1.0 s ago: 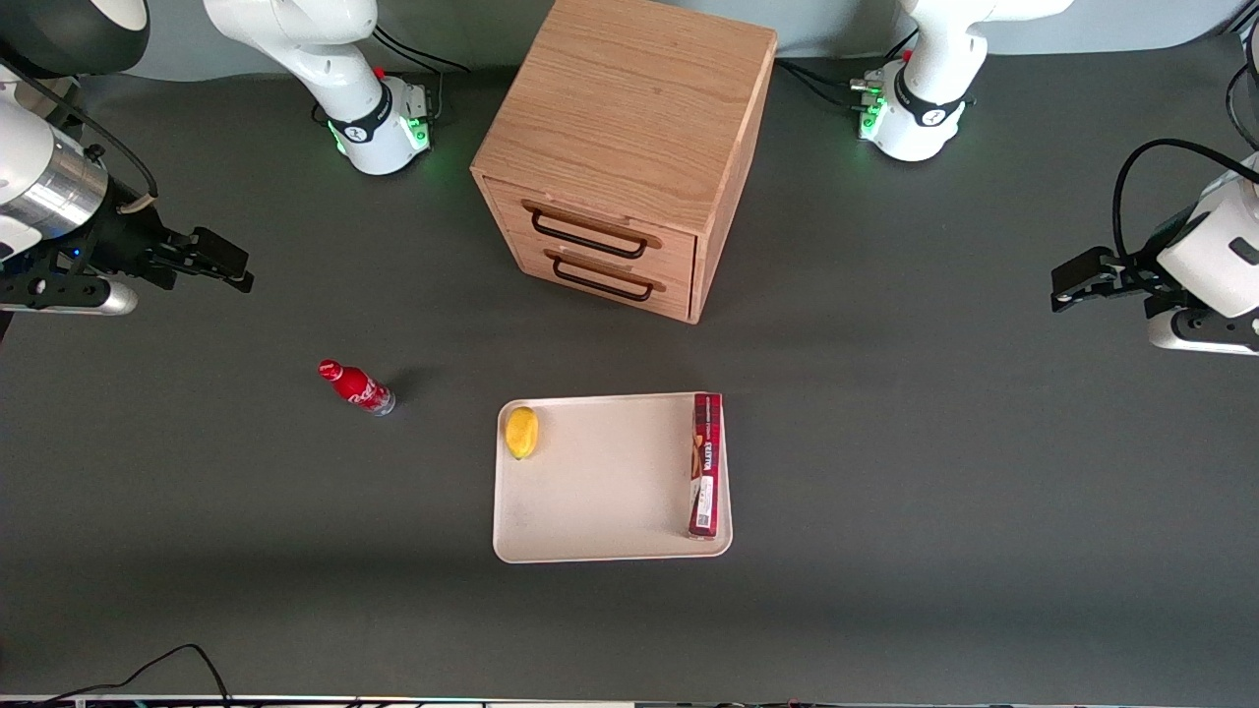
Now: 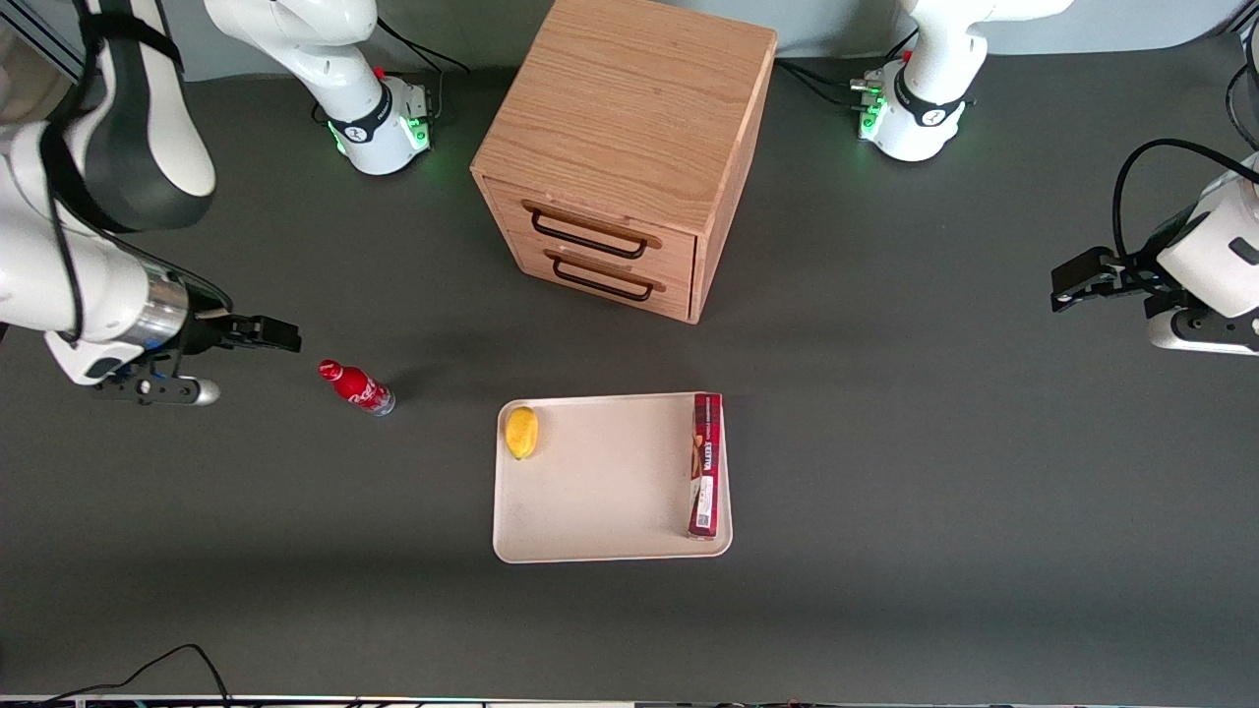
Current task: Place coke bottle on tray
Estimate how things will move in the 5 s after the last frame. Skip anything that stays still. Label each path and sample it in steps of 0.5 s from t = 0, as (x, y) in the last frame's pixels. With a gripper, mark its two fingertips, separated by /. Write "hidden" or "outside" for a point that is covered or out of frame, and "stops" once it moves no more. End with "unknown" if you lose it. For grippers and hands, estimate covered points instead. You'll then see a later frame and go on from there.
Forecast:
red coke bottle: (360, 389) (360, 389) (360, 389) (338, 377) (304, 359) (312, 366) (374, 409) (435, 452) (494, 506) (522, 523) (526, 526)
gripper: (237, 343)/(298, 346) (286, 373)/(342, 374) (303, 373)/(351, 372) (326, 368)/(345, 367) (289, 352)/(309, 352) (204, 304)/(228, 305) (242, 347)/(265, 350) (402, 434)/(423, 442) (470, 480)/(488, 489) (502, 495)/(520, 504) (501, 498)/(524, 510)

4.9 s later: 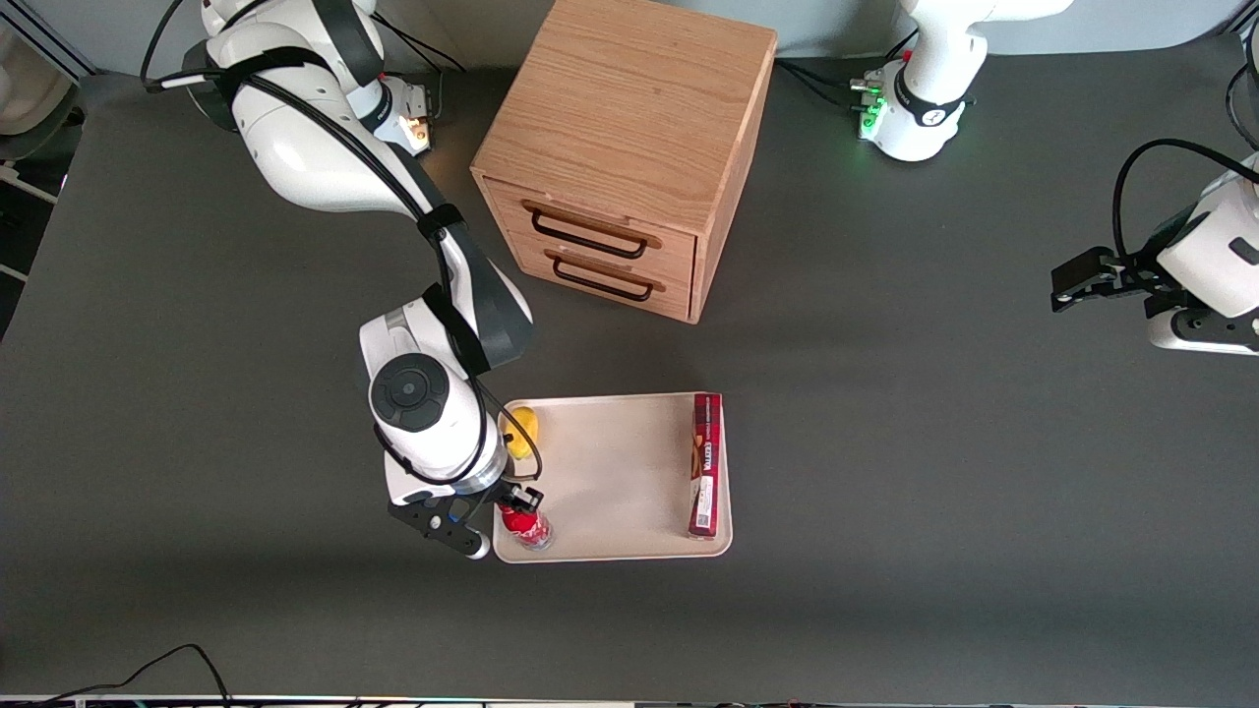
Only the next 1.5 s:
gripper: (504, 499)/(522, 508) (484, 492)/(534, 517) (419, 451)/(480, 475) (293, 374)/(360, 388)

